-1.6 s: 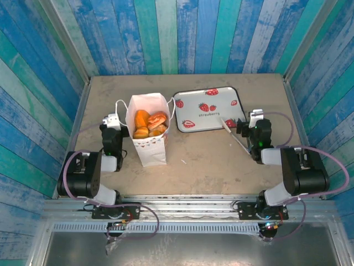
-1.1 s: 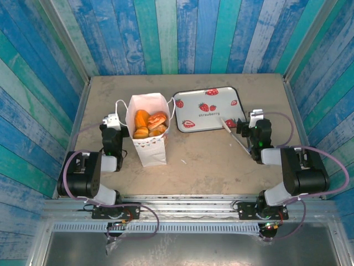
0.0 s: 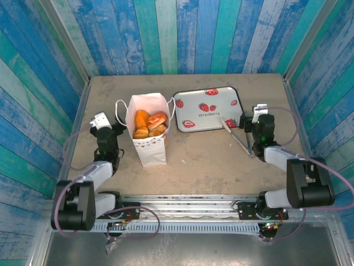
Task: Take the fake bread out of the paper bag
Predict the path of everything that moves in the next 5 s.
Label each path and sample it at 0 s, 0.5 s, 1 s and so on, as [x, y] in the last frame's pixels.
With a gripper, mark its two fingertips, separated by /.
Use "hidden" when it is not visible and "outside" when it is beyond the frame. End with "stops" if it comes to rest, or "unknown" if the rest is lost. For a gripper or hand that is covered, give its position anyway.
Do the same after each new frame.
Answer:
white paper bag: [148, 128] [148, 128] [148, 128] [148, 128] [148, 128] [148, 128] [148, 128] [147, 128] [147, 123] [147, 114] [148, 103]
reddish-brown triangular pastry: [157, 120] [157, 120] [157, 120] [157, 120] [157, 120] [157, 120] [157, 120] [155, 119] [154, 115] [154, 109] [154, 100]
small golden croissant: [141, 133] [141, 133] [141, 133] [141, 133] [141, 133] [141, 133] [141, 133] [139, 132] [138, 126] [136, 117] [136, 104]
robot's left gripper: [98, 121]/[116, 114] [94, 126]/[108, 113] [89, 129]/[103, 116] [107, 122]/[122, 112] [119, 124]/[137, 115] [121, 115]/[136, 110] [117, 111]/[132, 108] [123, 116]/[134, 114] [128, 115]/[129, 115] [129, 104]/[129, 104] [135, 82]/[135, 82]
robot's right gripper: [243, 114]/[263, 114] [252, 109]/[272, 114] [247, 113]/[266, 120] [247, 115]/[267, 122] [247, 114]/[267, 122] [251, 115]/[271, 123] [252, 115]/[272, 124] [251, 115]/[271, 124] [252, 115]/[272, 124] [250, 115]/[270, 123] [238, 119]/[258, 124]

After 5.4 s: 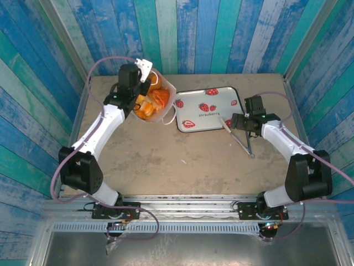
white paper bag: [152, 98] [149, 106] stops
metal tongs with white tips: [240, 136] [240, 136] [239, 136] [237, 136] [233, 133] [232, 133] [232, 133] [232, 132] [230, 130] [225, 127] [216, 125]
reddish-brown triangular pastry: [159, 98] [154, 107] stops
small golden croissant: [139, 100] [139, 108] stops
robot's left gripper: [142, 75]/[142, 75] [147, 82]/[147, 82] stops
robot's right gripper: [234, 122]/[253, 125] [236, 131]/[254, 135] [229, 136]/[246, 139] [229, 141]/[246, 144] [226, 143]/[239, 143] [225, 143]/[239, 144] [225, 143]/[238, 144] [225, 142]/[238, 144] [225, 141]/[236, 142] [226, 142]/[230, 142] [212, 132]/[215, 132]

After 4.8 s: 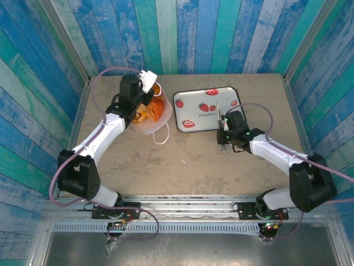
metal tongs with white tips: [221, 126] [207, 124] [204, 122] [201, 125] [194, 127] [182, 127] [175, 125] [175, 122] [174, 119] [171, 117] [171, 116]
reddish-brown triangular pastry: [155, 109] [155, 109] [155, 109] [156, 109] [157, 109] [158, 107] [159, 106] [160, 104] [161, 103] stops
small golden croissant: [140, 109] [140, 109] [140, 109] [140, 109] [141, 109] [142, 109] [144, 109] [147, 109] stops
robot's right gripper: [218, 135]/[222, 135] [204, 133]/[207, 133] [202, 133]/[206, 133] [203, 135]/[208, 135] [196, 136]/[201, 135] [180, 137]/[185, 136] [175, 134]/[181, 134] [176, 131]/[183, 131] [175, 126]/[182, 127] [173, 124]/[180, 125] [173, 124]/[178, 125]

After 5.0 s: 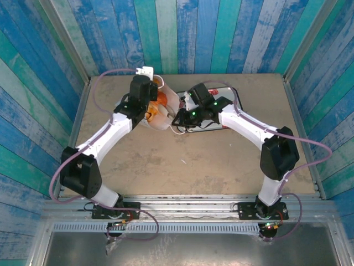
metal tongs with white tips: [171, 116] [182, 117] [196, 116] [221, 109] [231, 109] [236, 111] [238, 111] [238, 112] [239, 111] [226, 113] [202, 117]
reddish-brown triangular pastry: [159, 101] [165, 97] [176, 92] [208, 81] [220, 87] [223, 94] [225, 96] [226, 98] stops
robot's right gripper: [173, 124]/[178, 125] [178, 125]/[183, 125] [195, 126]/[199, 125] [221, 117]/[226, 117] [232, 117]/[237, 117] [236, 118]/[240, 117] [238, 119]/[242, 118] [238, 118]/[244, 118] [237, 119]/[246, 118] [238, 117]/[247, 117] [210, 124]/[217, 123]

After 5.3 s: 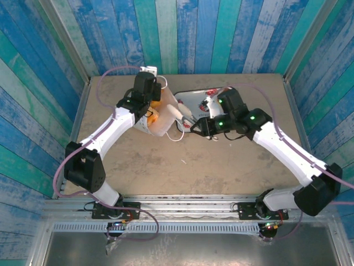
metal tongs with white tips: [189, 119] [171, 122] [164, 116] [161, 114] [160, 113] [161, 114] [165, 115] [169, 116] [170, 116] [172, 116] [188, 113]
small golden croissant: [149, 108] [149, 108] [149, 108] [148, 108] [147, 108] [147, 107] [148, 107] [148, 106] [149, 106] [150, 104] [167, 98]
robot's left gripper: [152, 84]/[152, 84] [153, 84]/[153, 84] [153, 84]/[153, 84] [153, 84]/[153, 84] [153, 84]/[153, 84] [153, 84]/[153, 84] [152, 84]/[152, 84] [149, 83]/[149, 83] [149, 83]/[149, 83] [146, 82]/[146, 82] [143, 80]/[143, 80]
robot's right gripper: [191, 130]/[198, 128] [173, 130]/[179, 131] [164, 124]/[171, 125] [160, 121]/[166, 122] [159, 122]/[165, 123] [158, 120]/[163, 122] [162, 122]/[165, 122] [170, 125]/[173, 125] [172, 124]/[175, 124] [173, 124]/[176, 125] [176, 123]/[179, 124]

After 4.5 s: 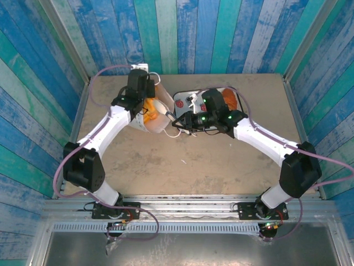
metal tongs with white tips: [172, 116] [188, 113] [204, 110] [237, 123] [238, 125] [241, 127] [244, 128] [247, 129] [249, 131] [233, 121] [200, 119]
small golden croissant: [150, 104] [167, 98] [183, 93] [222, 106] [225, 112] [226, 115] [228, 117] [230, 120] stops
robot's right gripper: [173, 124]/[176, 125] [176, 123]/[179, 123] [205, 119]/[207, 120] [234, 128]/[236, 130] [236, 131]/[239, 134] [238, 134]/[241, 136] [242, 135]/[247, 140] [243, 135]/[248, 139] [244, 134]/[249, 138] [231, 126]/[236, 128] [199, 130]/[205, 128]

